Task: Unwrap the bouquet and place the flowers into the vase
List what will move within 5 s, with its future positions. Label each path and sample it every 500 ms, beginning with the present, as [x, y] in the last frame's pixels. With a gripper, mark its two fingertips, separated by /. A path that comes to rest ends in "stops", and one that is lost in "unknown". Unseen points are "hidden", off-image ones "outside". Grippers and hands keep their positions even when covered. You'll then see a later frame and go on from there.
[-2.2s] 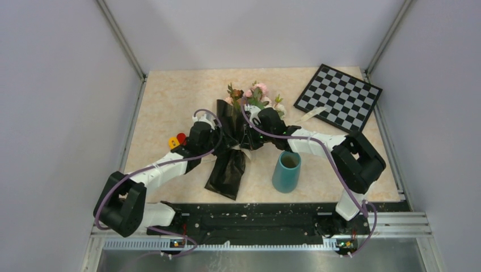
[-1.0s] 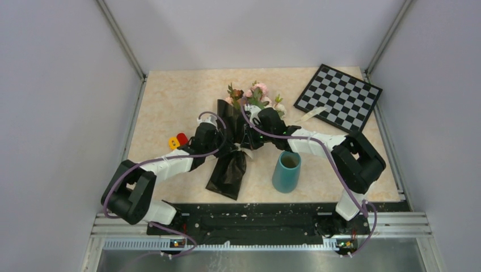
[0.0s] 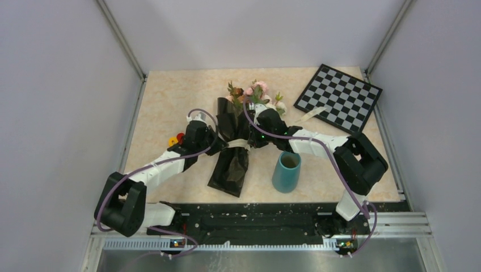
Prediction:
black wrapping paper: [234, 147] [230, 146] [227, 146] [227, 146] [226, 146] [226, 146] [225, 146] stops
cream ribbon: [250, 141] [246, 142] [244, 143] [244, 143] [244, 143] [244, 143] [243, 143] [242, 143] [239, 143] stops
robot's left gripper: [228, 145]/[228, 145] [216, 143]/[216, 143] [215, 147]/[218, 145] [216, 147]/[222, 142] [223, 148]/[228, 143] [223, 148]/[227, 144] [224, 146]/[226, 144] [225, 144]/[225, 144] [216, 144]/[216, 144] stops
robot's right gripper: [249, 141]/[249, 141] [252, 142]/[252, 142] [241, 145]/[245, 142] [231, 139]/[235, 136] [227, 140]/[231, 136] [226, 142]/[230, 138] [226, 141]/[228, 140] [227, 141]/[227, 140] [230, 146]/[230, 146] [233, 140]/[233, 140] [224, 149]/[228, 145]

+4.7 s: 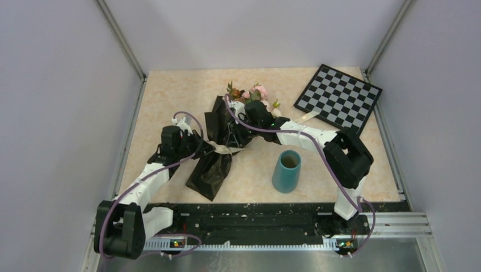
robot's left gripper: [215, 148]/[215, 148] [216, 147]/[216, 147] [217, 148]/[217, 148] [217, 148]/[217, 148] [218, 148]/[218, 148] [218, 148]/[218, 148] [215, 149]/[220, 148] [220, 152]/[224, 151] [220, 149]/[220, 149] [214, 142]/[214, 142] [201, 141]/[201, 141]
robot's right gripper: [227, 145]/[230, 143] [223, 147]/[227, 144] [222, 147]/[225, 144] [223, 146]/[225, 144] [222, 149]/[224, 146] [221, 150]/[221, 150] [222, 146]/[222, 146] [222, 144]/[222, 144] [225, 144]/[225, 144] [236, 143]/[236, 143] [248, 136]/[248, 136]

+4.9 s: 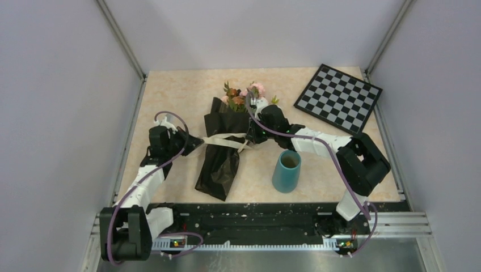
robot's left gripper: [203, 141]/[203, 141] [199, 151]/[199, 151] [193, 155]/[200, 148] [186, 148]/[198, 141] [187, 148]/[198, 141] [189, 148]/[200, 142] [208, 137]/[222, 138] [231, 137]/[244, 145] [229, 135]/[243, 147] [230, 136]/[239, 143] [235, 138]/[236, 138]
robot's right gripper: [246, 137]/[246, 137] [255, 136]/[255, 136] [254, 138]/[265, 135] [238, 126]/[249, 120] [224, 133]/[232, 126] [229, 131]/[229, 131] [244, 127]/[244, 127] [255, 130]/[255, 130] stops

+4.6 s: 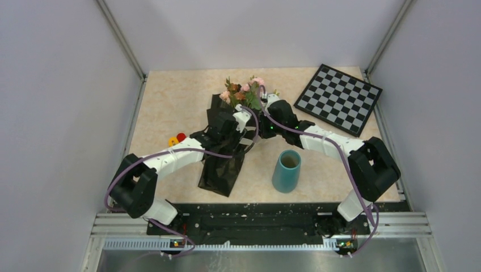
robot's left gripper: [232, 136]/[239, 141] [234, 137]/[234, 137] [218, 131]/[218, 131] [189, 139]/[189, 139] [171, 151]/[171, 151] [161, 155]/[161, 155] [160, 156]/[166, 148] [170, 142]/[183, 131] [195, 137]/[207, 131] stops
robot's right gripper: [256, 131]/[256, 131] [258, 133]/[258, 133] [269, 134]/[269, 134] [275, 140]/[275, 140] [277, 139]/[279, 139] [272, 132]/[286, 131] [246, 138]/[256, 130] [229, 140]/[237, 130] [224, 145]/[229, 137] [225, 139]/[225, 139] [232, 137]/[232, 137]

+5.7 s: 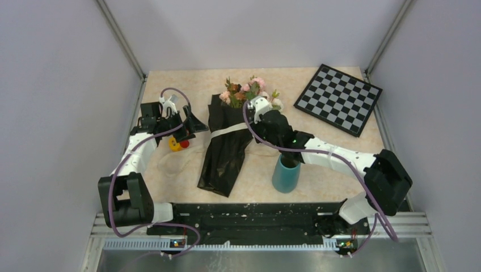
black wrapping paper: [229, 143] [229, 143] [229, 143] [229, 143] [229, 143] [226, 143] [219, 140] [212, 138] [210, 139] [210, 140] [215, 142]
bunch of flowers: [243, 113] [243, 113] [243, 113] [243, 113] [243, 113] [240, 112] [232, 110] [225, 108] [221, 108] stops
cream ribbon: [234, 134] [264, 129] [305, 135] [322, 138] stops
robot's left gripper: [197, 135]/[208, 128] [196, 135]/[208, 128] [201, 142]/[214, 136] [207, 153]/[220, 146] [209, 152]/[221, 146] [211, 151]/[219, 147] [211, 149]/[218, 145] [212, 152]/[219, 148] [208, 153]/[219, 147] [210, 150]/[220, 145] [230, 151]/[240, 148]
robot's right gripper: [251, 128]/[251, 128] [281, 118]/[281, 118] [315, 120]/[315, 120] [317, 127]/[330, 135] [294, 128]/[308, 131] [259, 125]/[270, 127] [247, 126]/[256, 127] [230, 120]/[239, 120] [225, 122]/[235, 121] [230, 115]/[242, 114] [240, 110]/[255, 109]

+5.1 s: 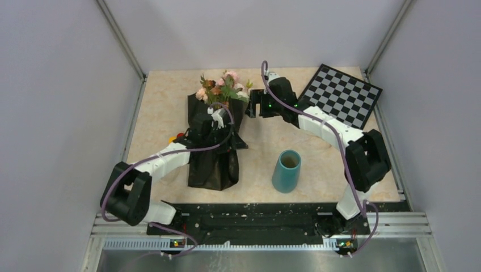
black wrapping paper: [216, 142] [221, 143] [225, 143] [223, 144] [228, 144] [232, 144] [234, 145] stops
robot's left gripper: [237, 149]/[248, 147] [246, 150]/[259, 148] [236, 137]/[252, 136] [194, 142]/[210, 134] [188, 152]/[203, 143] [194, 151]/[201, 147] [196, 151]/[199, 150] [197, 152]/[199, 150] [191, 149]/[208, 143] [213, 146]/[233, 146] [218, 145]/[238, 149]
robot's right gripper: [246, 112]/[261, 111] [263, 113]/[280, 112] [262, 112]/[278, 109] [236, 138]/[245, 133] [224, 156]/[232, 152] [243, 154]/[251, 151] [252, 153]/[260, 151] [272, 148]/[280, 148] [276, 144]/[285, 143] stops

